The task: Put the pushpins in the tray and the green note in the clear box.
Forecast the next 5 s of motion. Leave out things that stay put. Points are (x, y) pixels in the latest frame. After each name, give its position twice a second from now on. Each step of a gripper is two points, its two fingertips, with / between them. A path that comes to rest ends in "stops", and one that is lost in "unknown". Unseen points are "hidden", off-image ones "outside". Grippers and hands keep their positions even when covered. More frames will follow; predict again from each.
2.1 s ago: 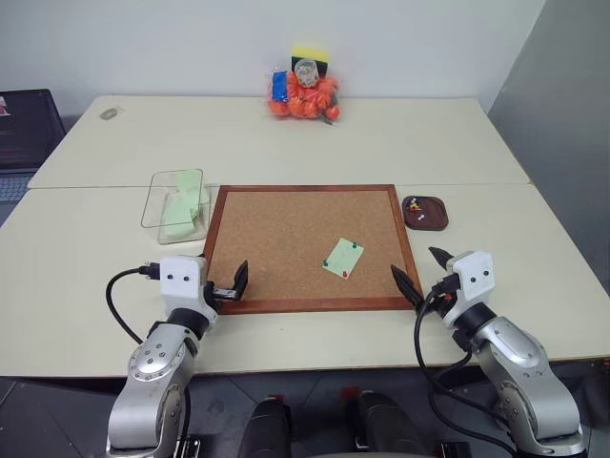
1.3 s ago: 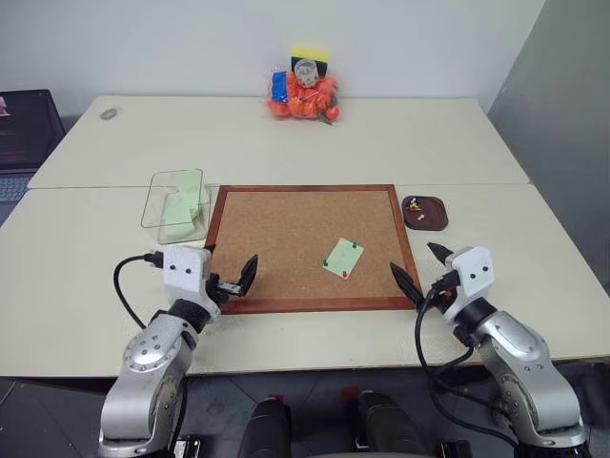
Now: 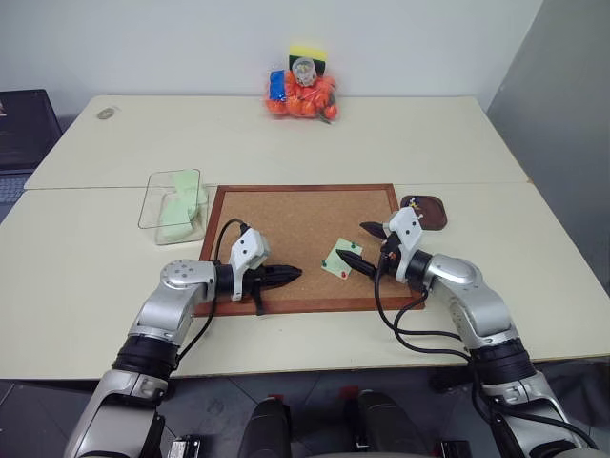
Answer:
green pushpin: (355, 245) (355, 245) (355, 245) hidden hidden hidden hidden hidden (426, 211) stops
right gripper: (335, 250)/(359, 224) (334, 250)/(354, 232) (340, 244)/(349, 235) (357, 233)/(360, 232) (388, 218)/(391, 217) (420, 203)/(423, 202) (402, 224)/(411, 215) (367, 258)/(380, 237) (336, 286)/(352, 255) (320, 288)/(335, 258) (325, 278)/(332, 264)

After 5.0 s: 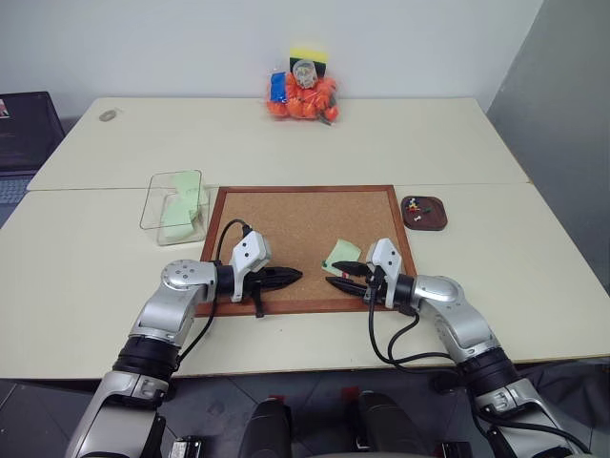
green paper note: (342, 259) (342, 259) (341, 259) (341, 259) (341, 259) (341, 259) (341, 259) (341, 259) (341, 259) (343, 249) (347, 233)
red pushpin: (344, 275) hidden hidden hidden hidden hidden (430, 219) stops
right gripper: (325, 278)/(332, 264) (330, 270)/(331, 267) (343, 237)/(344, 234) (397, 214)/(400, 212) (423, 212)/(439, 201) (377, 225)/(400, 206) (323, 259)/(340, 235) (305, 275)/(318, 252) (309, 266)/(314, 256) (313, 250)/(314, 247) (315, 232)/(315, 229)

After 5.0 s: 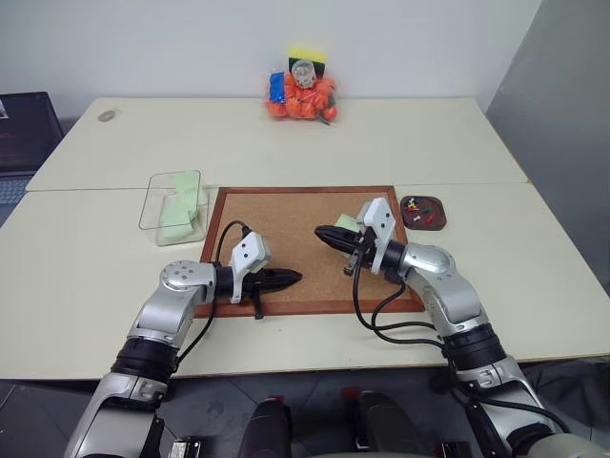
green paper note: (347, 233) (346, 246) (344, 254) (333, 250) (330, 248) (328, 248) (332, 248) (340, 246) (348, 244) (356, 239) (355, 240)
left gripper: (302, 276)/(302, 278) (296, 238)/(305, 244) (315, 236)/(319, 237) (331, 244)/(327, 246) (332, 249)/(327, 250) (329, 251)/(326, 252) (332, 249)/(331, 250) (338, 244)/(340, 246) (345, 239)/(349, 242) (352, 234)/(356, 238) (351, 234)/(355, 238)
right gripper: (315, 232)/(315, 229) (315, 253)/(317, 249) (315, 273)/(315, 267) (304, 274)/(304, 269) (300, 273)/(300, 268) (299, 273)/(299, 268) (327, 255)/(328, 251) (375, 226)/(377, 222) (423, 197)/(426, 194) (428, 204)/(431, 202) (424, 208)/(438, 199)

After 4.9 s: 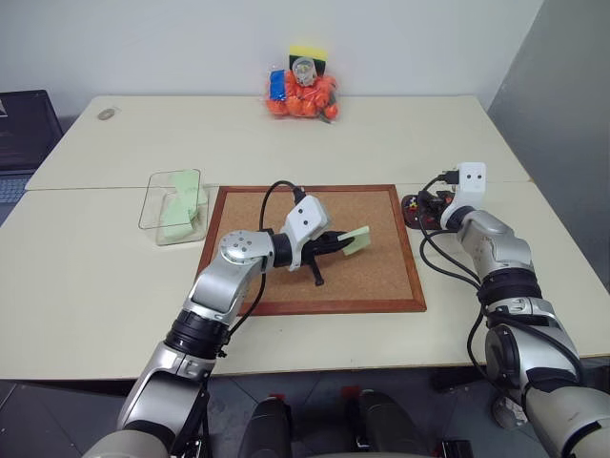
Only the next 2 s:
green paper note: (355, 240) (357, 239) (332, 209) (252, 198) (178, 201)
left gripper: (351, 235)/(355, 239) (354, 233)/(357, 237) (328, 204)/(332, 208) (242, 189)/(254, 190) (160, 186)/(182, 184)
right gripper: (426, 207)/(436, 201) (417, 210)/(450, 192) (386, 210)/(417, 189) (351, 218)/(379, 189) (327, 226)/(353, 193)

